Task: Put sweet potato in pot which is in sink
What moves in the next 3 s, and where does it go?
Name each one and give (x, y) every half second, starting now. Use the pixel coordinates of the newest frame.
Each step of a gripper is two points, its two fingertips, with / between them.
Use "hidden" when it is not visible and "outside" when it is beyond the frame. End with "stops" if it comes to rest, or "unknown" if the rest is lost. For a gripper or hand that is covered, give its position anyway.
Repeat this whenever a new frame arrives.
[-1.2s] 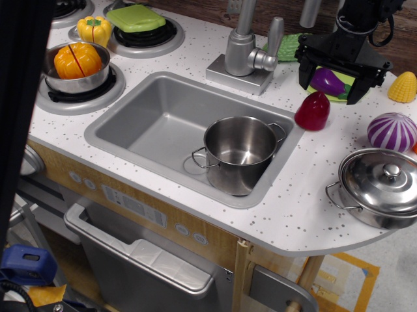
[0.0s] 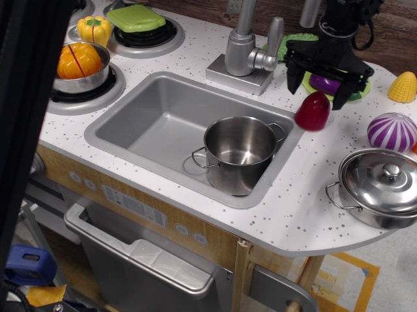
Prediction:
dark red sweet potato piece: (313, 112) (314, 112) (314, 113) (309, 106) (283, 93) (245, 123) (244, 165)
black robot gripper: (292, 94)/(336, 109) (295, 109)/(339, 123) (295, 113)/(333, 124) (292, 107)/(325, 119) (266, 91)/(300, 108) (224, 109)/(259, 124) (210, 111)/(253, 127)

